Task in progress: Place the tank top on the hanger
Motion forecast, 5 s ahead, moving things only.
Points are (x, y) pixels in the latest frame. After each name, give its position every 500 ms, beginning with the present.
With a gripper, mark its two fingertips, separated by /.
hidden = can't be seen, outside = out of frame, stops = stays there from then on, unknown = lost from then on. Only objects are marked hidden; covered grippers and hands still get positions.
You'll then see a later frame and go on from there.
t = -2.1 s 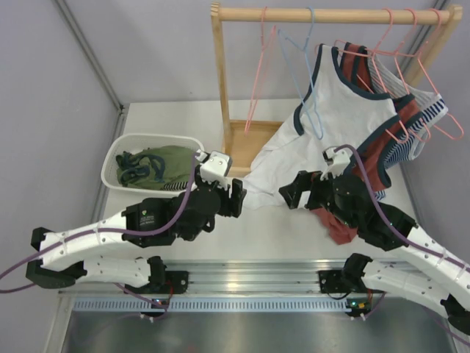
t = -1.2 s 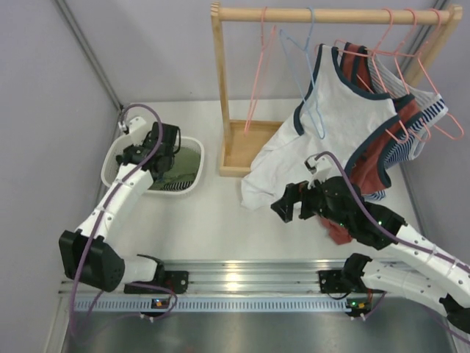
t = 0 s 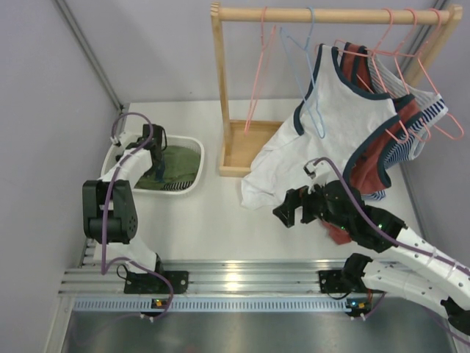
green tank top with navy trim: (158, 166) (162, 165) (169, 159) (174, 148) (178, 133) (181, 118) (202, 156) (224, 199) (235, 218) (232, 223) (224, 234)
robot's left gripper: (144, 172)/(144, 172) (135, 151)/(135, 151) (154, 140)/(154, 140) (170, 131)/(171, 131) (169, 98)/(169, 98) (136, 40)/(137, 40) (174, 65)/(174, 66) (210, 174)/(210, 174) (243, 209)/(251, 212) (224, 201)/(237, 204) (205, 210)/(205, 210)
robot's right gripper: (274, 210)/(296, 199) (272, 210)/(295, 199) (271, 206)/(294, 195) (271, 200)/(295, 190) (271, 196)/(296, 186) (271, 195)/(296, 185) (271, 194)/(296, 185) (270, 197)/(295, 188) (269, 209)/(292, 202) (265, 212)/(288, 205) (230, 226)/(252, 215)

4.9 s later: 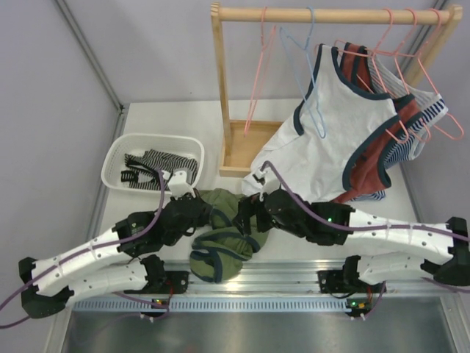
green tank top with navy trim: (225, 235) (221, 233) (221, 233) (221, 232) (223, 229) (231, 221) (233, 221) (233, 221) (244, 205) (260, 177) (246, 209)
robot's left gripper: (210, 206)/(210, 206) (179, 210)/(179, 209) (153, 188)/(159, 184) (153, 187)/(160, 183) (181, 194)/(184, 192) (204, 213)/(206, 212) (197, 229)/(206, 226) (199, 235)/(205, 234) (218, 182)/(218, 182) (204, 136)/(204, 136) (202, 181)/(202, 181)
robot's right gripper: (233, 221)/(256, 209) (219, 238)/(232, 229) (193, 245)/(207, 233) (201, 243)/(202, 242) (231, 201)/(232, 201) (270, 200)/(270, 200) (281, 204)/(281, 204) (286, 206)/(287, 205) (307, 183)/(307, 183) (348, 133)/(349, 133) (288, 184)/(289, 184)

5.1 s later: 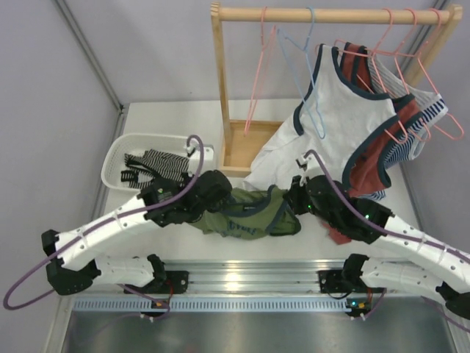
green tank top with navy trim: (244, 213) (245, 222) (243, 223) (245, 225) stops
blue wire hanger: (304, 77) (304, 77) (304, 77) (304, 77) (304, 77) (304, 77) (304, 77) (304, 77) (303, 75) (311, 74) (326, 78)
robot's left gripper: (206, 191)/(206, 191) (219, 213)/(219, 213) (220, 204)/(228, 204) (220, 203)/(228, 204) (215, 204)/(223, 204) (215, 194)/(223, 195) stops
robot's right gripper: (285, 195)/(286, 194) (280, 223)/(281, 222) (278, 220)/(290, 218) (277, 212)/(290, 210) (283, 147)/(298, 144) (306, 75)/(326, 72) (299, 76)/(314, 71) (295, 79)/(306, 76) (301, 76)/(302, 76) (310, 72)/(311, 71) (323, 72)/(324, 72)

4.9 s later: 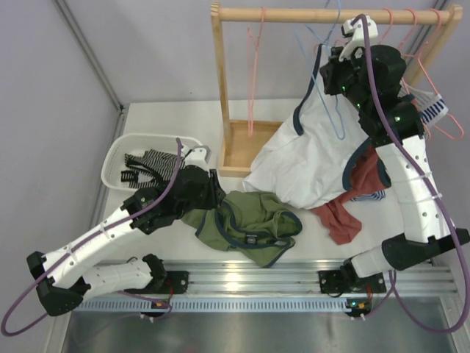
blue wire hanger: (325, 72) (336, 117) (306, 197) (299, 214) (295, 226) (283, 227) (264, 225) (245, 222) (236, 221) stops
pink wire hanger: (253, 70) (266, 68) (254, 69) (259, 69) (267, 72) (266, 70) (263, 70) (265, 70) (264, 70) (258, 69) (257, 69)
robot's left gripper: (216, 194)/(224, 194) (213, 196)/(222, 196) (208, 215)/(217, 215) (212, 216)/(221, 217) (217, 213)/(217, 213) (216, 211)/(216, 211) (215, 208)/(215, 208) (212, 208)/(212, 208) (207, 207)/(215, 208) (224, 199)/(234, 201) (231, 194)/(238, 195)
robot's right gripper: (322, 68)/(323, 68) (334, 120)/(335, 120) (304, 200)/(304, 200) (298, 217)/(298, 217) (296, 229)/(296, 228) (284, 232)/(285, 231) (258, 227)/(258, 227) (237, 223)/(237, 223) stops

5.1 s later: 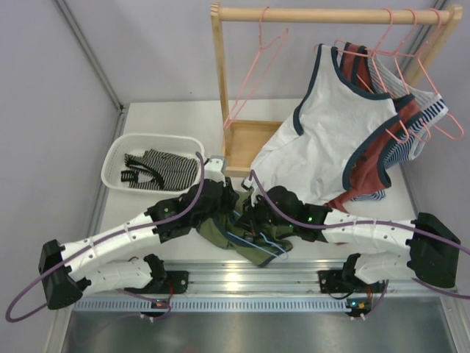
robot's left gripper: (232, 195)/(238, 196) (233, 196)/(233, 196) (232, 196)/(232, 196) (230, 195)/(230, 195) (230, 195)/(230, 195) (229, 195)/(230, 195) (226, 192)/(227, 192) (223, 192)/(224, 192) (220, 191)/(221, 191) (220, 191)/(220, 191) (226, 196)/(227, 196)
robot's right gripper: (234, 224)/(234, 223) (235, 224)/(235, 223) (247, 217)/(261, 210) (283, 238)/(291, 237) (281, 245)/(288, 245) (279, 247)/(286, 246) (285, 246)/(285, 246) (289, 241)/(289, 241) (290, 238)/(291, 238) (289, 235)/(290, 234) (277, 223)/(277, 223)

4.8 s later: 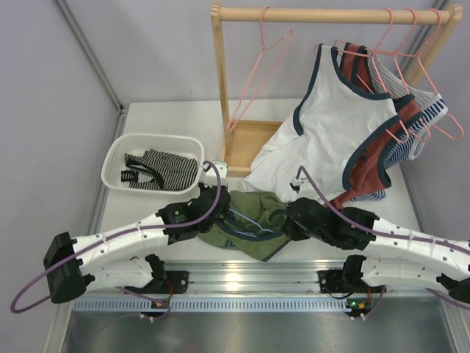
green tank top with navy trim: (246, 223) (245, 222) (246, 221) (247, 220) (249, 219) (249, 218) (250, 218) (250, 218) (249, 218) (247, 215) (240, 206)
blue wire hanger: (236, 213) (240, 215) (242, 214) (242, 212) (241, 208) (239, 208) (237, 207) (236, 207) (238, 206) (245, 201) (255, 188)
robot's left gripper: (222, 192)/(223, 192) (227, 194)/(228, 194) (231, 190)/(231, 190) (230, 186)/(230, 186) (231, 182)/(231, 182) (229, 179)/(229, 179) (230, 176)/(230, 176) (231, 176)/(231, 176) (223, 173)/(238, 176) (216, 166)/(241, 173) (202, 144)/(229, 150)
robot's right gripper: (283, 228)/(284, 228) (271, 220)/(271, 220) (266, 216)/(266, 216) (261, 214)/(267, 212) (251, 207)/(258, 200) (240, 204)/(245, 196) (236, 205)/(240, 198) (235, 205)/(237, 202) (238, 206)/(238, 206) (245, 200)/(246, 200) (267, 177)/(267, 177)

